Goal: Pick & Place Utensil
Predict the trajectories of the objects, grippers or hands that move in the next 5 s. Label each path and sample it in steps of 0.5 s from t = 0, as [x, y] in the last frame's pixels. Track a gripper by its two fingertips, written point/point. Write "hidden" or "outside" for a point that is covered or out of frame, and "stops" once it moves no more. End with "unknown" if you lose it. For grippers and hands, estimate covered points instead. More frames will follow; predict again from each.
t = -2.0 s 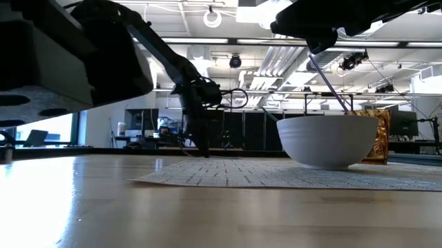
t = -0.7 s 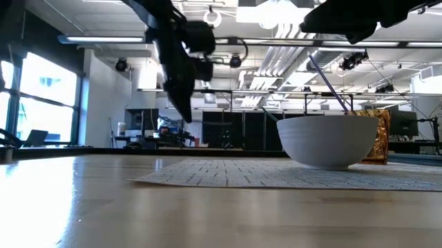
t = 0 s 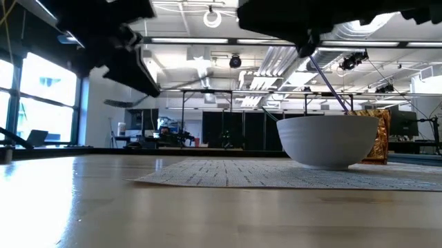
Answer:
teal plastic fork: [157, 92] [151, 71] [147, 56] [151, 67] [152, 65] [152, 66] [150, 66] [149, 66] [221, 52] [294, 37] [345, 73]
robot's left gripper: [161, 96]/[161, 96] [143, 52]/[143, 52] [150, 61]/[150, 61] [155, 67]/[155, 67] [155, 68]/[155, 68] [155, 68]/[155, 68] [155, 67]/[155, 68] [154, 67]/[151, 71] [111, 18]/[96, 18] [93, 7]/[72, 2] [92, 7]/[71, 2]
robot's right gripper: [240, 12]/[241, 20] outside/[217, 9] [196, 8]/[201, 20] [200, 28]/[206, 38] [201, 25]/[207, 35] [198, 38]/[204, 47] [200, 44]/[200, 46] [200, 45]/[200, 45] [254, 17]/[254, 17] [332, 6]/[332, 6] [373, 37]/[373, 37]

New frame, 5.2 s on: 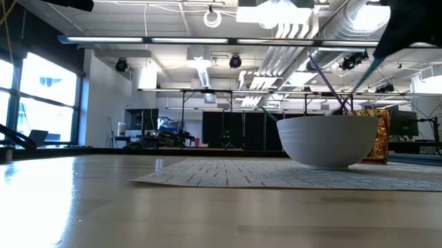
teal plastic fork: [357, 85] [351, 108] [338, 112] [342, 116] [347, 115] [361, 129] stops
robot's left gripper: [92, 6]/[71, 1] [93, 5]/[72, 0] [93, 5]/outside [92, 5]/outside [92, 5]/outside [91, 5]/outside [92, 6]/outside outside outside [153, 12]/outside [143, 13]/outside
robot's right gripper: [375, 55]/[375, 55] [370, 78]/[370, 78] [358, 82]/[358, 82] [356, 89]/[357, 90] [359, 91]/[361, 92] [362, 92]/[367, 94] [327, 49]/[328, 51] outside [287, 21]/[287, 21] [288, 10]/[288, 10] outside

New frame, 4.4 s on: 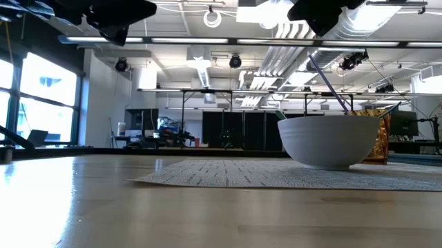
robot's left gripper: [157, 10]/outside [146, 22]/[135, 8] [126, 3]/outside [122, 7]/outside [122, 1]/outside outside [153, 36]/[151, 32] [121, 33]/[121, 33] [111, 58]/[111, 58] [114, 64]/[114, 64] [114, 65]/[114, 65]
robot's right gripper: [290, 17]/[290, 17] outside outside outside [363, 20]/[362, 20] [354, 44]/[354, 44] [354, 47]/[353, 48] stops

